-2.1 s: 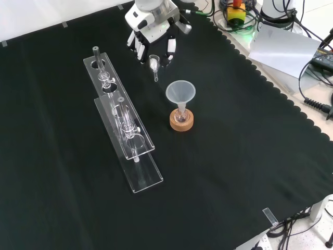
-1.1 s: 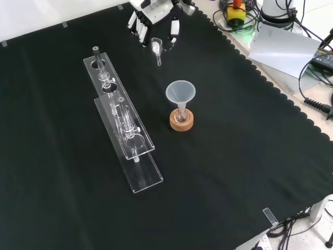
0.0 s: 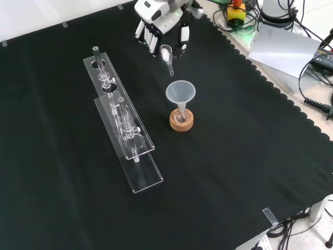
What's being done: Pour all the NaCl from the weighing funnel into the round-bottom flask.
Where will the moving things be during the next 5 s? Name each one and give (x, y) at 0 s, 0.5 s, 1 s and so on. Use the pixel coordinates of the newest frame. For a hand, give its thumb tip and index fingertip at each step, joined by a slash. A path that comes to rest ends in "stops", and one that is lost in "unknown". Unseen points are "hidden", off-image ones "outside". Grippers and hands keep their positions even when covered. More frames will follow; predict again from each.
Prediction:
glass weighing funnel: (167, 57) (169, 59) (170, 61) (173, 63) (172, 59) (171, 59) (172, 63) (174, 67) stops
five-fingered robot hand: (176, 55)/(155, 55) (177, 58)/(157, 59) (179, 59)/(158, 61) (182, 61)/(161, 64) (180, 58)/(160, 60) (180, 57)/(159, 60) (181, 62)/(160, 65) (182, 65)/(161, 70) stops

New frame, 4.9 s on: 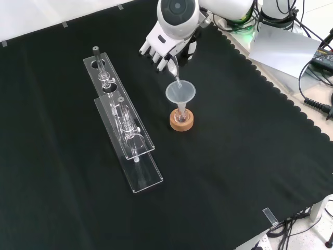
glass weighing funnel: (174, 68) (174, 68) (175, 68) (176, 68) (176, 68) (177, 69) (179, 71) (181, 73) stops
five-fingered robot hand: (182, 64)/(161, 71) (182, 64)/(162, 71) (182, 63)/(162, 71) (183, 62)/(163, 71) (183, 62)/(164, 71) (184, 63)/(165, 73) (185, 64)/(166, 75) (187, 66)/(169, 77) stops

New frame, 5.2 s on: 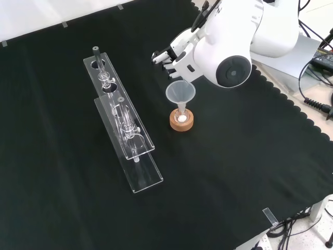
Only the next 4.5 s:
glass weighing funnel: (183, 73) (182, 72) (181, 72) (180, 71) (179, 70) (176, 69) (173, 65) (170, 61) (166, 58) (164, 57)
five-fingered robot hand: (189, 66)/(171, 78) (188, 65)/(170, 77) (188, 64)/(169, 77) (187, 64)/(168, 76) (185, 63)/(166, 74) (183, 63)/(163, 72) (181, 60)/(160, 68) (178, 57)/(157, 64) (175, 54)/(154, 60) (173, 53)/(152, 57)

